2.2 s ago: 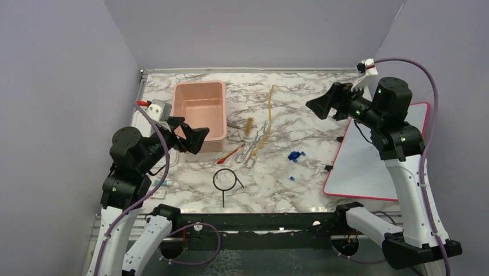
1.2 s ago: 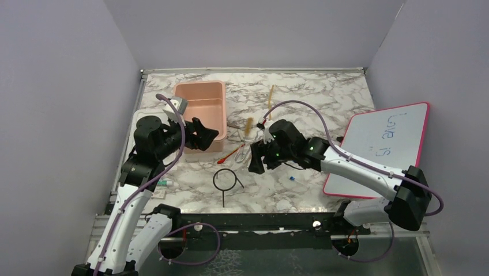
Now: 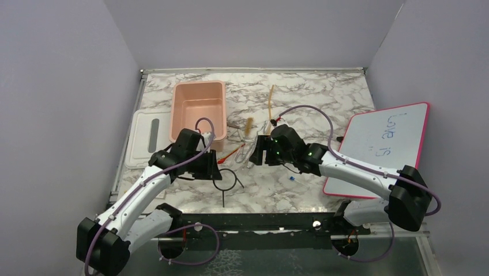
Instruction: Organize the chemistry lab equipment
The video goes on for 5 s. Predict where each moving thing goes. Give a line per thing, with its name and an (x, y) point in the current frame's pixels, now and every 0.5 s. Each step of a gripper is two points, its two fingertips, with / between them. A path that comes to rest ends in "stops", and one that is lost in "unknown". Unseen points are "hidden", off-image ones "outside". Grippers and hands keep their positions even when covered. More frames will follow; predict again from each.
black wire ring stand: (226, 185) (230, 176) (223, 147) (209, 105) (199, 101) (202, 103) (200, 101) stops
robot's left gripper: (217, 178)/(222, 178) (224, 175)/(225, 176) (227, 146)/(228, 147) (199, 101)/(201, 101) (199, 104)/(200, 104) (197, 108)/(198, 107) (193, 101)/(196, 99) (182, 97)/(189, 93) (201, 95)/(211, 94) (209, 121)/(225, 126) (212, 123)/(229, 129)
robot's right gripper: (251, 158)/(265, 158) (254, 155)/(268, 154) (265, 145)/(280, 145) (276, 142)/(290, 143) (264, 156)/(277, 157) (263, 155)/(275, 157) (266, 155)/(278, 157) (266, 154)/(279, 156) (257, 141)/(274, 141) (278, 134)/(295, 134) (284, 144)/(295, 142)

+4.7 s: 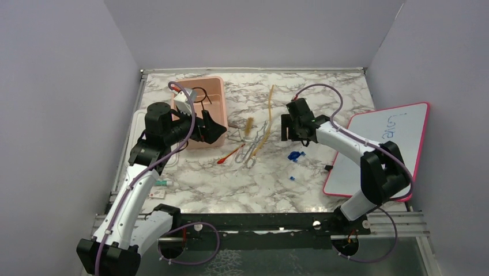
graduated cylinder with blue base: (295, 142) (295, 142) (290, 135) (273, 121) (261, 128) (262, 128) (255, 114) (216, 107) hidden hidden hidden
robot's left gripper: (209, 121)/(226, 128) (214, 122)/(230, 127) (220, 118)/(234, 120) (239, 117)/(249, 118) (255, 119)/(263, 118) (265, 124)/(267, 123) (260, 111)/(262, 112) (217, 103)/(220, 103) (214, 116)/(217, 115) (216, 122)/(219, 121) (215, 121)/(221, 120)
robot's right gripper: (284, 137)/(299, 137) (285, 145)/(292, 143) (288, 135)/(292, 135) (268, 127)/(271, 126) (260, 132)/(261, 132) (261, 132)/(261, 131) (268, 135)/(271, 131) (274, 138)/(278, 134) (275, 141)/(280, 138) (275, 141)/(281, 138) (276, 143)/(283, 142)

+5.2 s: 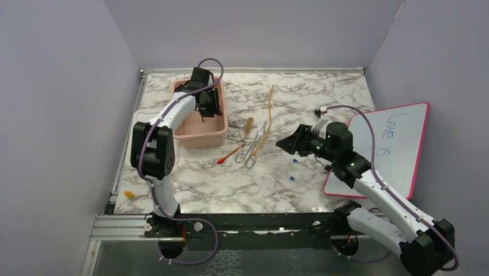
tan test tube brush: (248, 130) (248, 130) (248, 130) (248, 130) (248, 130) (239, 126) (216, 114) (204, 105) (207, 98) (205, 107) (205, 112)
robot's left gripper: (215, 116)/(221, 114) (223, 104)/(232, 105) (248, 116)/(255, 118) (247, 136)/(250, 137) (245, 138)/(248, 139) (249, 135)/(249, 135) (234, 109)/(234, 109) (203, 112)/(203, 112) (210, 99)/(210, 99) (216, 115)/(218, 115) (213, 103)/(219, 102)

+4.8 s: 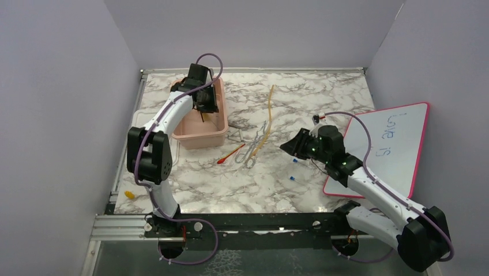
metal crucible tongs: (252, 146) (252, 146) (252, 146) (252, 146) (255, 146) (255, 142) (255, 143) (256, 148) (248, 144) (228, 124) (209, 104)
robot's left gripper: (215, 111)/(218, 111) (227, 111)/(235, 112) (214, 117)/(234, 124) (212, 116)/(232, 123) (213, 117)/(233, 124) (226, 124)/(243, 132) (239, 134)/(252, 137) (262, 146)/(264, 147) (261, 144)/(261, 144) (240, 108)/(240, 108) (211, 93)/(211, 93)
robot's right gripper: (281, 146)/(286, 147) (274, 133)/(280, 134) (263, 122)/(269, 122) (262, 121)/(267, 122) (262, 120)/(263, 120) (259, 115)/(260, 115) (260, 104)/(260, 104) (262, 116)/(262, 116) (262, 113)/(270, 116) (278, 112)/(287, 113) (281, 121)/(291, 122)

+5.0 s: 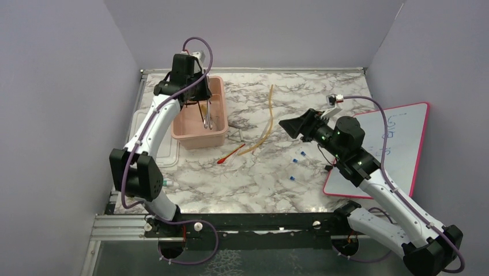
metal crucible tongs: (208, 103) (213, 103) (213, 111) stops
clear plastic pipette: (236, 156) (236, 156) (236, 156) (236, 156) (236, 156) (236, 156) (236, 155) (237, 153) (237, 148) (238, 142) (230, 131)
robot's left gripper: (211, 95)/(211, 95) (218, 109)/(218, 109) (216, 111)/(221, 110) (209, 104)/(219, 103) (214, 119)/(223, 120) (205, 117)/(215, 118) (202, 117)/(213, 117) (202, 117)/(213, 118) (220, 132)/(228, 133) (237, 143)/(239, 143) (234, 130)/(235, 130)
robot's right gripper: (281, 121)/(292, 122) (282, 122)/(293, 123) (281, 122)/(292, 126) (275, 131)/(285, 134) (248, 144)/(256, 145) (235, 154)/(241, 156) (232, 154)/(236, 155) (236, 153)/(236, 153) (238, 141)/(238, 141) (238, 131)/(238, 131) (239, 127)/(247, 128)

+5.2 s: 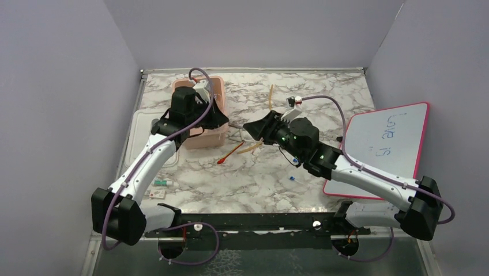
clear plastic pipette: (225, 127) (216, 109) hidden hidden hidden hidden hidden hidden hidden hidden hidden
yellow rubber tubing: (266, 125) (266, 125) (266, 125) (266, 125) (266, 125) (266, 125) (264, 125) (259, 123) (251, 119) (244, 125) (239, 129)
robot's left gripper: (227, 119)/(228, 119) (217, 107)/(218, 106) (215, 115)/(220, 114) (231, 110)/(240, 112) (269, 117)/(275, 119) (263, 126)/(268, 128) (261, 132)/(264, 134) (259, 128)/(259, 128) (246, 104)/(246, 104) (217, 90)/(217, 90) (225, 94)/(225, 94)
robot's right gripper: (245, 125)/(252, 126) (259, 128)/(267, 130) (260, 129)/(269, 131) (272, 131)/(282, 134) (290, 129)/(300, 134) (290, 138)/(299, 143) (289, 138)/(298, 143) (290, 136)/(299, 141) (291, 135)/(299, 139) (292, 134)/(300, 139) (287, 136)/(295, 140)

